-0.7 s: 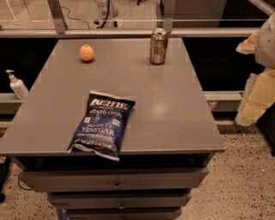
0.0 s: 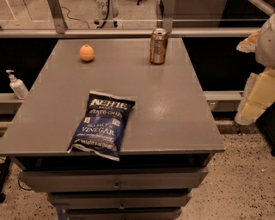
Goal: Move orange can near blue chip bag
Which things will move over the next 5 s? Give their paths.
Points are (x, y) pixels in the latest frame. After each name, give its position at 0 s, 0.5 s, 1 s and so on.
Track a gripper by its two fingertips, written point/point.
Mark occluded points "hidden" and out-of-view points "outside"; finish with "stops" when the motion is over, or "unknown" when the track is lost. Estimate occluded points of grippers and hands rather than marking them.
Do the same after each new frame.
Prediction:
robot gripper with yellow fingers: (241, 121)/(238, 48) (229, 105)/(240, 42) (218, 88)/(241, 37) (193, 69)/(219, 30) (172, 58)/(198, 26) (161, 56)/(186, 28) (154, 53)/(172, 33) (150, 51)/(162, 38) (150, 51)/(161, 38) (151, 50)/(161, 37) (147, 54)/(158, 41)

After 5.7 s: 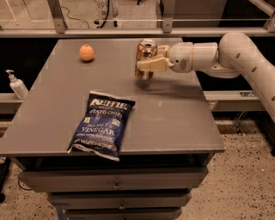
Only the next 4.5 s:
orange soda can: (146, 59) (136, 67) (134, 77) (137, 84) (140, 88) (142, 89) stops
robot gripper with yellow fingers: (138, 65)/(149, 50) (128, 74)/(139, 56) (127, 84)/(137, 65) (129, 93)/(140, 72) (134, 97)/(144, 74) (135, 98)/(145, 75) (138, 103)/(147, 73) (145, 109)/(151, 68) (169, 98)/(175, 49) (187, 85)/(197, 33)

